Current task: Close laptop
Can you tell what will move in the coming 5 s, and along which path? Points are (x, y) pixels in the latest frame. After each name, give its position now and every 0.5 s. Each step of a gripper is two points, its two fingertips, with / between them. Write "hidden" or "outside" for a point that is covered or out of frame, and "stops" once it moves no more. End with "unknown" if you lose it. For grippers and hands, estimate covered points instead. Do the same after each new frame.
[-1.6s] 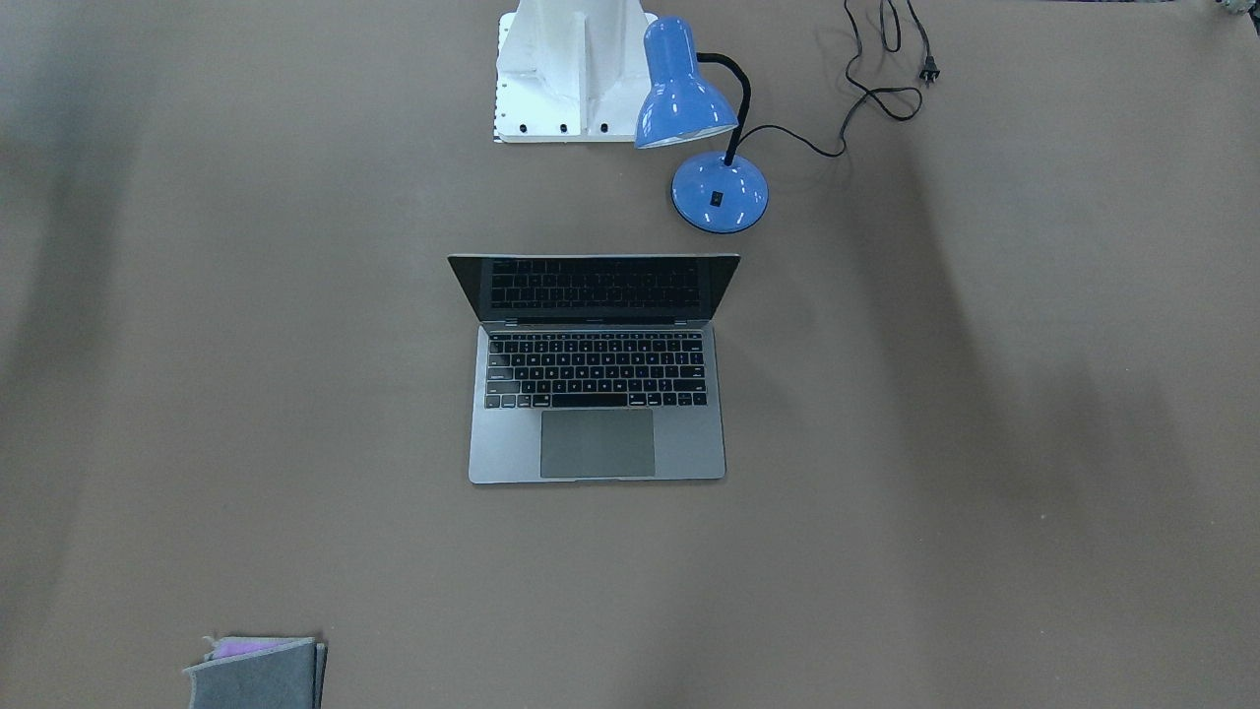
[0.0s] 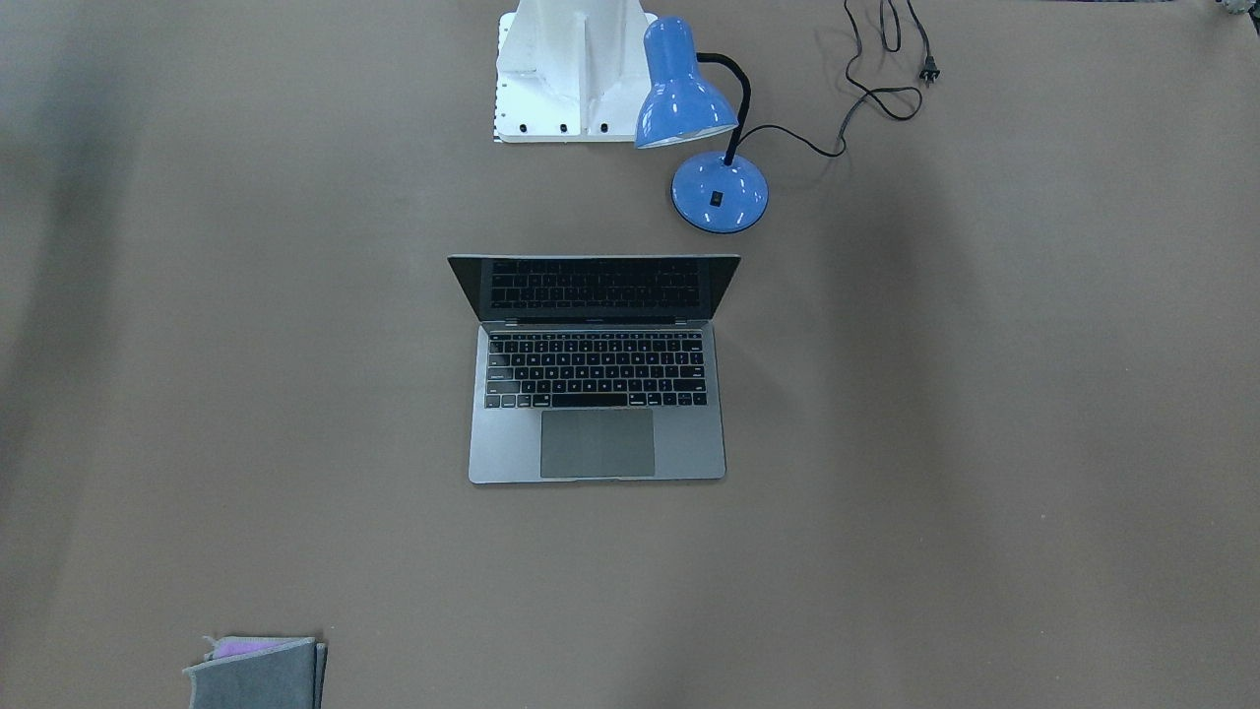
robot's left gripper: outside outside (1131, 303)/(1058, 251) (911, 256)/(853, 205) (798, 214)/(755, 176) (743, 186)/(742, 185) (723, 203)/(723, 203) (701, 214)/(701, 214) (695, 228)/(695, 228) (694, 246)/(694, 246) (686, 270)/(686, 270)
robot's right gripper: outside outside outside (150, 196)/(81, 212) (264, 151)/(198, 157) (351, 141)/(341, 141) (429, 148)/(429, 148) (472, 175)/(472, 175) (495, 215)/(495, 215) (498, 263)/(498, 263) (496, 285)/(496, 285)

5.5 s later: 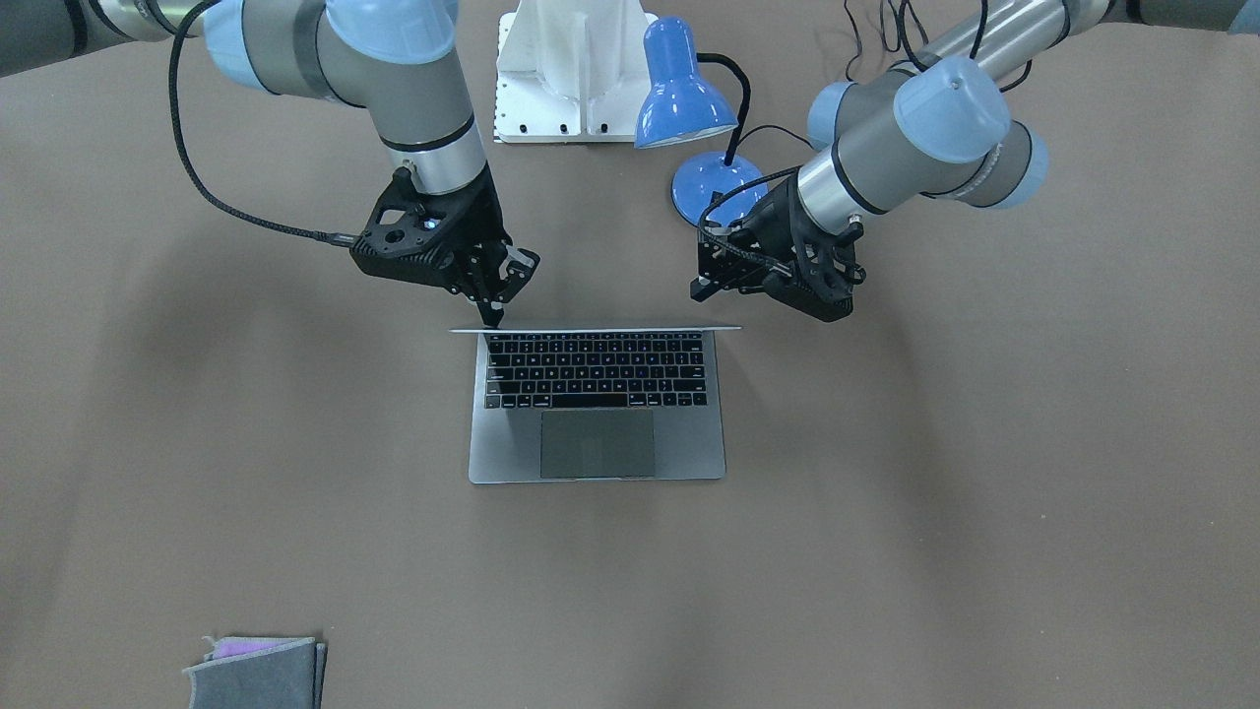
robot's left gripper: (688, 301)/(688, 301) (683, 338)/(683, 338) (688, 387)/(688, 387) (705, 421)/(705, 421) (710, 439)/(710, 439) (716, 454)/(716, 454) (714, 456)/(714, 456) (710, 453)/(710, 453) (708, 443)/(703, 441) (826, 402)/(769, 386) (1051, 357)/(965, 327)
robot's right gripper: (489, 323)/(489, 323) (494, 368)/(494, 368) (486, 395)/(486, 395) (487, 415)/(487, 415) (493, 434)/(493, 434) (493, 442)/(493, 442) (493, 448)/(493, 448) (494, 445)/(494, 445) (471, 449)/(470, 449) (359, 423)/(318, 420) (169, 367)/(82, 370)

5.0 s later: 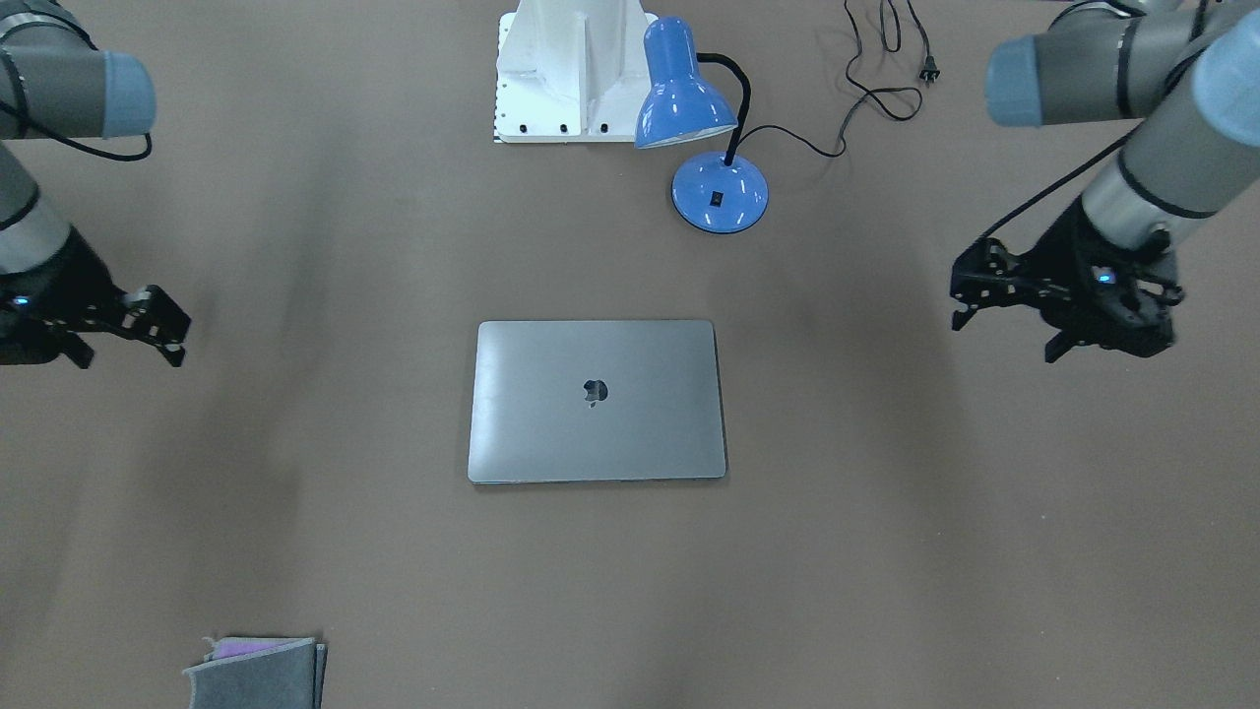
robot's left gripper: (1029, 358)/(944, 329) outside/(1168, 303) outside outside outside outside stops
robot's right gripper: (193, 370)/(108, 372) outside outside outside outside outside stops

